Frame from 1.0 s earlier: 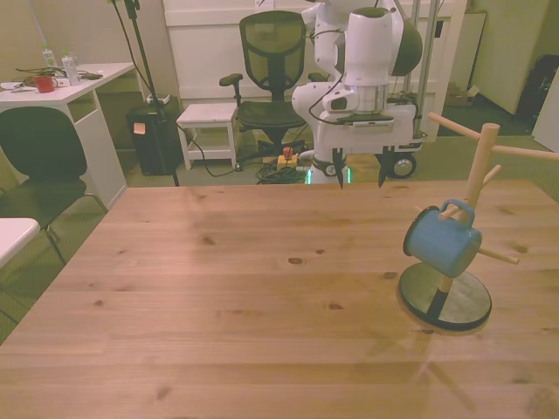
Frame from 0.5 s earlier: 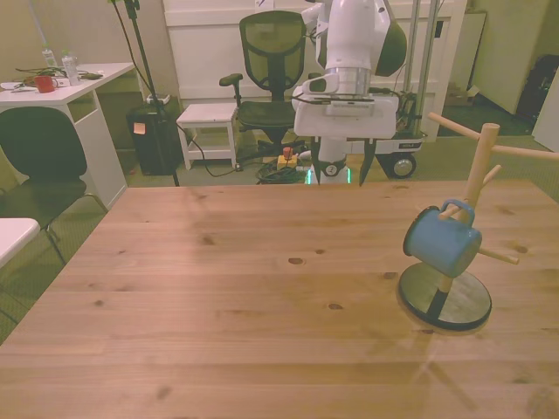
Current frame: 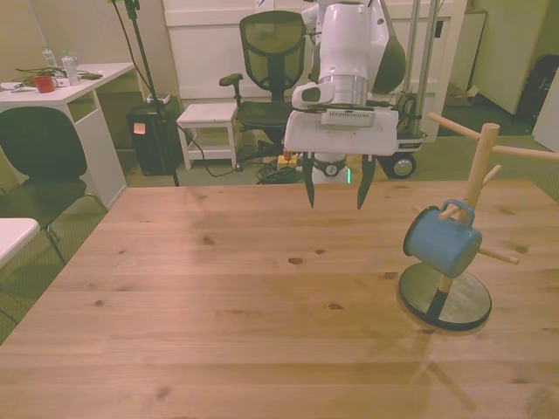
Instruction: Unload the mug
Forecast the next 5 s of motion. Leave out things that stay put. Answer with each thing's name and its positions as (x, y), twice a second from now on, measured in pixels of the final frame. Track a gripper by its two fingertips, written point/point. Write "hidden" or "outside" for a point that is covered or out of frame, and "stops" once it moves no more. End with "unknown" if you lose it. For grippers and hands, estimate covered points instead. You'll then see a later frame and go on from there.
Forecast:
blue enamel mug: (443, 239) (443, 239) (443, 239) (446, 241) (442, 240) (443, 239) (443, 237) (444, 236) (444, 231) (444, 222) (441, 213)
gripper: (316, 204)/(359, 205) (338, 218)/(382, 216) (366, 237)/(410, 233) (392, 258)/(435, 250) (394, 264)/(436, 253) (400, 264)/(430, 254) (414, 258)/(426, 253) (418, 248)/(418, 248) (417, 242)/(417, 242) (418, 230)/(418, 230) (416, 221)/(416, 221)

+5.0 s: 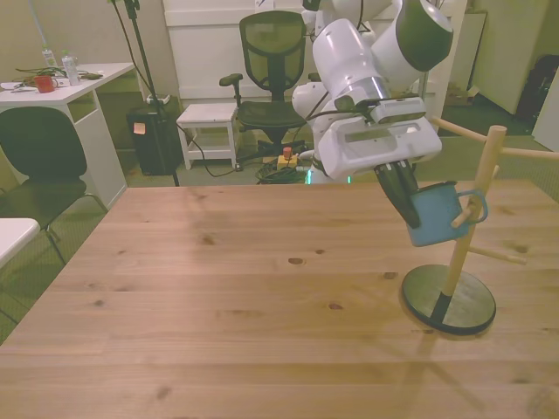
blue enamel mug: (441, 213) (422, 213) (381, 211) (347, 203) (313, 195) (300, 218) (307, 247) (309, 252) stops
gripper: (416, 221)/(416, 221) (396, 220)/(396, 220) (359, 217)/(359, 217) (302, 212)/(302, 212) (273, 199)/(273, 199) (280, 222)/(280, 222) (289, 250)/(289, 250) (291, 254)/(291, 254) (288, 248)/(292, 248) (275, 218)/(295, 217) (329, 203)/(367, 199)

